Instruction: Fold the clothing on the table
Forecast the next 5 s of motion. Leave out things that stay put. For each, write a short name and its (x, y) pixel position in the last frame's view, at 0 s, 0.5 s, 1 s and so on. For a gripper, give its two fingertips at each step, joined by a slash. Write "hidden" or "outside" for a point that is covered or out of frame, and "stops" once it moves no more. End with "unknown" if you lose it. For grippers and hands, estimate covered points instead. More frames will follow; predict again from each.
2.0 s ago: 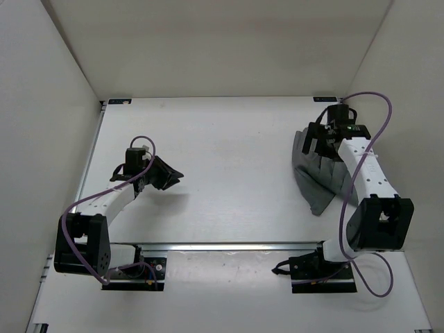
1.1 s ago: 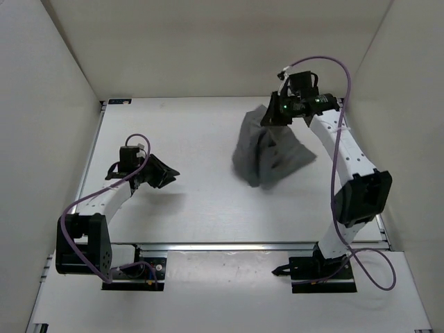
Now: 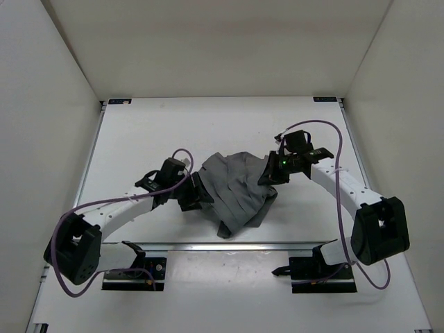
grey pleated skirt: (237, 190) (237, 190) (261, 157) (234, 155) (218, 173) (217, 172) (215, 170) (210, 168) (205, 170) (227, 120) (236, 168)
left gripper: (214, 201)/(202, 208) (226, 201)/(216, 211) (252, 141)/(249, 144) (206, 151)/(199, 157) (192, 178)/(179, 188) (193, 188)/(184, 195) (194, 198)/(189, 202) (188, 197)/(186, 200) (185, 201)/(183, 204) (181, 119)/(179, 122) (187, 122)/(185, 125)
right gripper: (258, 182)/(260, 185) (255, 183)/(257, 185) (293, 139)/(295, 142) (264, 150)/(271, 152) (253, 184)/(267, 186) (257, 186)/(270, 188) (260, 188)/(274, 191) (258, 191)/(270, 194) (241, 198)/(245, 200) (268, 121)/(270, 123) (278, 128)/(281, 131)

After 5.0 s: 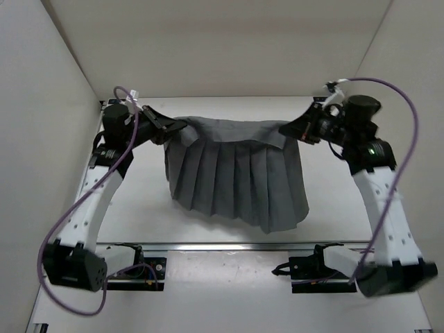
grey pleated skirt: (237, 171) (229, 97) (224, 165) (223, 170) (223, 170) (226, 183) (243, 154) (243, 150) (243, 147) (243, 147) (241, 160)
left gripper: (187, 123)/(185, 126) (185, 96)/(183, 99) (190, 200)/(182, 208) (194, 211)/(186, 216) (190, 208)/(188, 211) (184, 215)/(181, 218) (188, 149)/(183, 154) (191, 137)/(180, 144) (197, 127)/(182, 134) (200, 133)/(192, 138) (195, 153)/(192, 156)
right gripper: (279, 129)/(281, 133) (268, 94)/(270, 97) (262, 196)/(272, 203) (269, 201)/(281, 207) (265, 204)/(267, 205) (268, 210)/(271, 213) (274, 144)/(281, 150) (270, 146)/(279, 151) (267, 145)/(277, 150) (265, 147)/(272, 150) (268, 158)/(271, 160)

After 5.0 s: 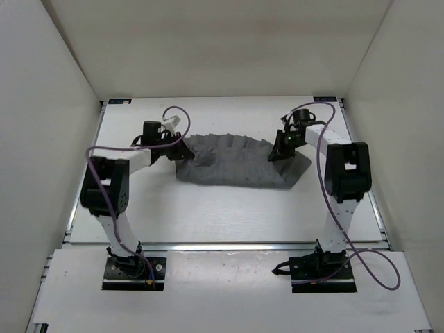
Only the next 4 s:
grey pleated skirt: (241, 162) (241, 174) (241, 181) (241, 181) (240, 177) (236, 169) (228, 169) stops
left gripper: (194, 155)/(191, 157) (197, 158)/(187, 163) (199, 166)/(183, 172) (198, 182)/(182, 188) (197, 197)/(192, 201) (209, 191)/(201, 197) (204, 184)/(195, 191) (190, 170)/(179, 180) (176, 164)/(162, 180)
right gripper: (268, 159)/(271, 161) (277, 166)/(282, 169) (284, 178)/(293, 183) (288, 198)/(301, 205) (286, 186)/(290, 189) (258, 164)/(262, 168) (210, 180)/(214, 182) (207, 185)/(211, 187) (198, 178)/(211, 175)

